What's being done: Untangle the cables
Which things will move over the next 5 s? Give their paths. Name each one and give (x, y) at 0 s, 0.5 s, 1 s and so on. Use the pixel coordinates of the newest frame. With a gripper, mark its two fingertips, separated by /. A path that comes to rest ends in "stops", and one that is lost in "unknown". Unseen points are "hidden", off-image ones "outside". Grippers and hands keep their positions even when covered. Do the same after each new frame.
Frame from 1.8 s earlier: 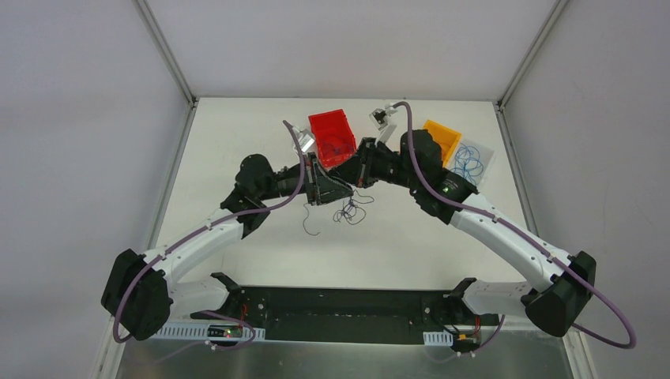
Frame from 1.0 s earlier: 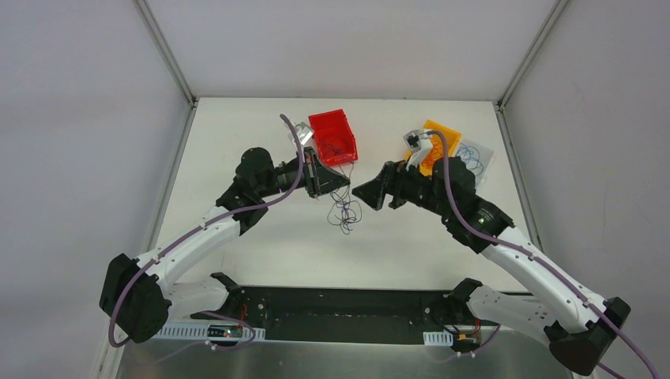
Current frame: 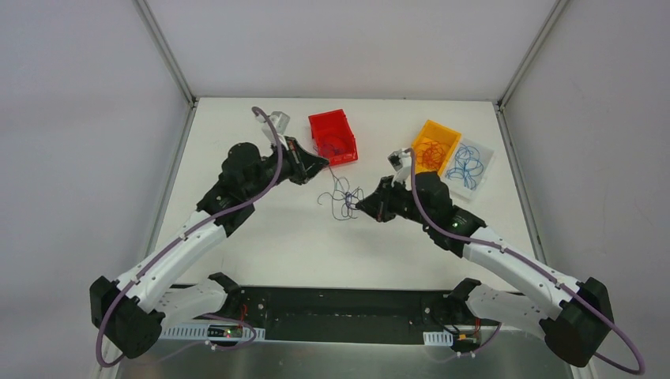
thin dark cable: (337, 195) (270, 184) (266, 189) (268, 190) (275, 192) (290, 201) (299, 216) stops
thin dark cable: (349, 202) (391, 218) (369, 157) (338, 139) (338, 146) (339, 146) (339, 146) (339, 146) (339, 146) (339, 145) (337, 140)
robot's left gripper: (328, 158)/(328, 158) (249, 150)/(249, 150) (266, 164)/(266, 164) (274, 167)/(274, 167) (289, 164)/(289, 164) (319, 168)/(319, 168) (291, 194)/(291, 194) (285, 203)/(285, 203) stops
robot's right gripper: (357, 204)/(357, 204) (400, 216)/(400, 216) (369, 159)/(369, 159) (340, 118)/(341, 118) (337, 125)/(343, 128) (365, 129)/(383, 139) (366, 124)/(381, 144) (356, 131)/(368, 151) (357, 122)/(363, 135) (362, 131)/(362, 131) (341, 114)/(341, 114)

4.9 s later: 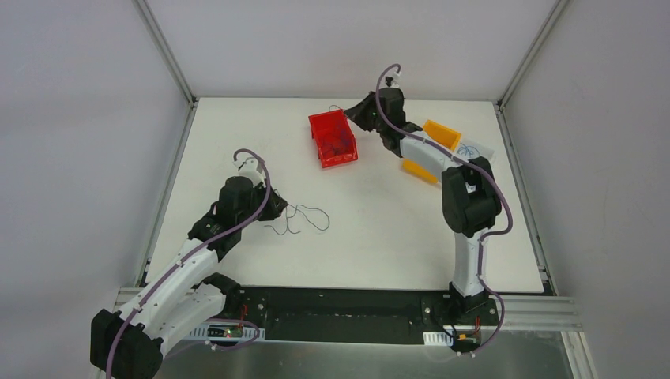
thin dark cable: (298, 219) (298, 220) (300, 221) (300, 221) (298, 219) (304, 207) (317, 184) (349, 134) (350, 128) (337, 138) (324, 149)
thin dark cable: (337, 138) (334, 147) (334, 149) (334, 149) (334, 149) (334, 149) (334, 149) (334, 149) (332, 149) (327, 151) (323, 153)
robot's left gripper: (287, 201)/(287, 201) (289, 205)/(289, 205) (290, 207)/(299, 205) (276, 211)/(305, 209) (284, 215)/(313, 214) (304, 210)/(305, 210) (313, 194)/(313, 194) (338, 125)/(338, 125) (335, 119)/(335, 119) (324, 136)/(324, 136) (323, 143)/(323, 143)
robot's right gripper: (346, 113)/(346, 113) (341, 132)/(341, 132) (337, 123)/(351, 128) (361, 116)/(376, 124) (372, 125)/(386, 133) (378, 122)/(392, 130) (389, 122)/(402, 131) (408, 134)/(421, 143) stops

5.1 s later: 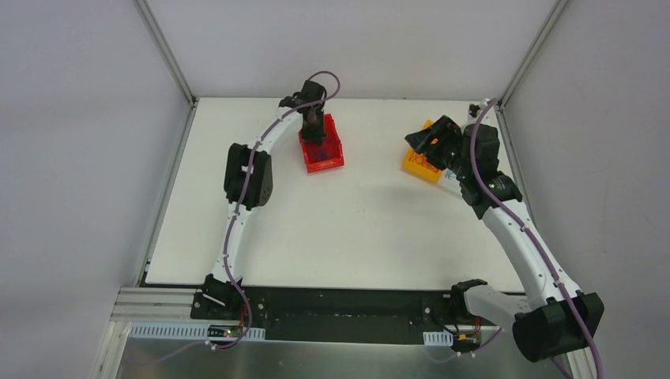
robot's left gripper: (322, 143)/(322, 143) (313, 133)/(325, 134) (291, 134)/(321, 135) (253, 192)/(283, 190) (231, 197)/(261, 196) (229, 192)/(257, 190) (225, 189)/(252, 187) (221, 183)/(249, 180) (228, 163)/(255, 162) (214, 205)/(243, 199) (223, 197)/(252, 194)
robot's right gripper: (408, 137)/(421, 146) (408, 137)/(421, 146) (408, 147)/(428, 161) (423, 183)/(446, 195) (435, 185)/(460, 197) (447, 172)/(470, 183) (438, 188)/(464, 198) (432, 182)/(457, 190) stops

